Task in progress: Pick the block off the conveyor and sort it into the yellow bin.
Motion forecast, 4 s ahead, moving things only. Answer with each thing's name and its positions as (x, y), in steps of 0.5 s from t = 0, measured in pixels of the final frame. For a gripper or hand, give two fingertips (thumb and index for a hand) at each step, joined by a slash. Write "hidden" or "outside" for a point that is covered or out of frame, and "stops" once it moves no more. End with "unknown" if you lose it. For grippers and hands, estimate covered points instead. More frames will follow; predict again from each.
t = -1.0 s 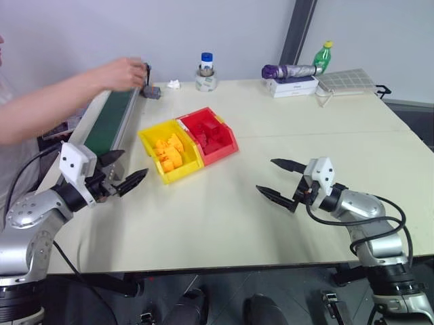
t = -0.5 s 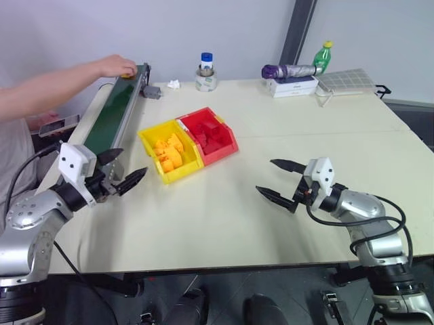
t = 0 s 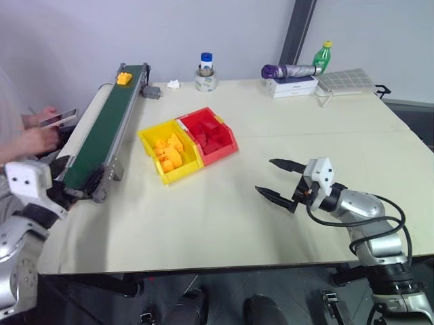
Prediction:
yellow toy block: (124, 79) (123, 86) (118, 95) (113, 104) (108, 113) (103, 125) (94, 138) (87, 152) (118, 129)
left gripper: (70, 156)/(103, 165) (37, 184)/(76, 180) (43, 180)/(80, 177) (48, 175)/(85, 173) (51, 171)/(87, 170) (52, 162)/(88, 161) (52, 142)/(85, 143) (80, 147)/(108, 151) (113, 121)/(130, 123)
hand on the left: (54, 109)/(62, 125) (54, 112)/(58, 130) (52, 113)/(58, 129) (50, 113)/(58, 129) (48, 112)/(58, 128) (48, 113)/(58, 128) (46, 114)/(56, 129) (46, 114)/(54, 129) (47, 121)/(57, 130)
hand on the right: (57, 130)/(60, 139) (52, 160)/(54, 167) (51, 160)/(54, 166) (50, 160)/(54, 166) (49, 160)/(53, 165) (49, 159)/(53, 164) outside outside outside

